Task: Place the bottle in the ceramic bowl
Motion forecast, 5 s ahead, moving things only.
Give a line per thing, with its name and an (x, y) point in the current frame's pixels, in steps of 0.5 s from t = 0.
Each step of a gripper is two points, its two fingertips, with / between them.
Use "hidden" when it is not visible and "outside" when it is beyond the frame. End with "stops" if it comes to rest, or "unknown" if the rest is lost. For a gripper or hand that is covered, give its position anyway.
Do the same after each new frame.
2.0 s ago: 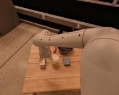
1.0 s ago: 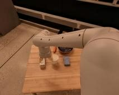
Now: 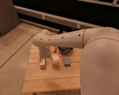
robot's right gripper: (41, 62)/(53, 61) (40, 62)/(52, 60) (36, 60)/(46, 55) (36, 58)/(46, 53) (37, 59)/(47, 54) (38, 59)/(47, 55) (38, 60)/(47, 57) (38, 61)/(47, 58) (37, 62)/(46, 60) (41, 63)/(44, 62) (43, 59)/(43, 59)

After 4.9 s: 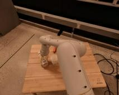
white labeled bottle: (43, 59) (42, 55) (45, 50) (54, 47) (61, 44) (64, 41) (67, 39) (68, 37) (66, 38) (67, 40) (65, 42)
robot's right gripper: (43, 60)/(43, 60) (42, 56)/(43, 56) (45, 52)/(46, 52) (54, 49)/(55, 48) (59, 47)/(60, 47) (60, 46)/(61, 46) (67, 40)/(67, 39) (67, 38)/(68, 38) (66, 40)/(66, 39) (66, 41)/(67, 41) (64, 43)/(64, 43)

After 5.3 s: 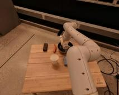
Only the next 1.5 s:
white labeled bottle: (64, 43) (64, 46) stops
robot's right gripper: (64, 45)/(64, 45) (64, 48)/(65, 48) (61, 49)/(67, 47) (60, 49)/(69, 46)

